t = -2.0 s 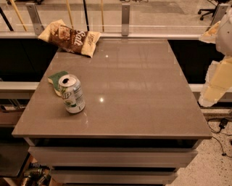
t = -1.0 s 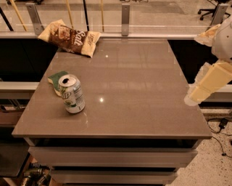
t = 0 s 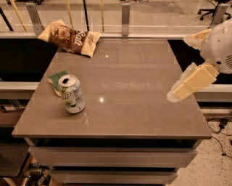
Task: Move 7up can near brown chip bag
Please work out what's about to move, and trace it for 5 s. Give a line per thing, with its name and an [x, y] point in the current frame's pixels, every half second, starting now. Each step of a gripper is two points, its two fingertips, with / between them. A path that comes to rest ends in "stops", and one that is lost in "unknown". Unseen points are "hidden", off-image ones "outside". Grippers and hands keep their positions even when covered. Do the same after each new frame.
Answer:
robot gripper: [170, 98]/[184, 40] [166, 100]/[183, 41] [154, 104]/[174, 46] [141, 104]/[163, 49] [129, 103]/[151, 52] [118, 105]/[138, 55] [107, 106]/[125, 58] [93, 105]/[117, 60] [81, 103]/[110, 62] [70, 102]/[103, 63] [61, 102]/[94, 64]

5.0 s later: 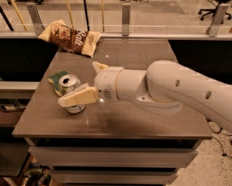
7up can: [72, 94] [72, 94] [72, 93] [72, 93] [71, 92] [71, 91] [76, 85] [85, 72] [93, 58] [99, 48] [101, 45]
robot gripper: [61, 102]/[94, 64] [56, 106]/[89, 67] [55, 101]/[80, 72] [56, 94]/[72, 75] [56, 93]/[72, 74] [56, 91]/[72, 74] [62, 84]/[77, 67] [71, 71]/[87, 55] [80, 56]/[96, 41] [87, 45]/[102, 32] [89, 41]/[104, 29]

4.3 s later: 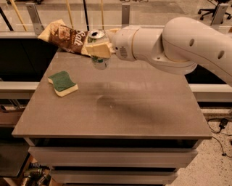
7up can: [99, 49] [101, 46] [102, 42] [104, 40] [105, 41] [104, 44] [103, 45] stops
robot gripper: [87, 46]/[102, 33] [89, 42]/[103, 30] [91, 38]/[105, 28] [93, 36]/[106, 27] [95, 37]/[107, 28] [95, 40]/[107, 30] [93, 42]/[105, 32] [91, 42]/[103, 32] [92, 41]/[104, 31] [92, 42]/[104, 33] [92, 43]/[104, 33]

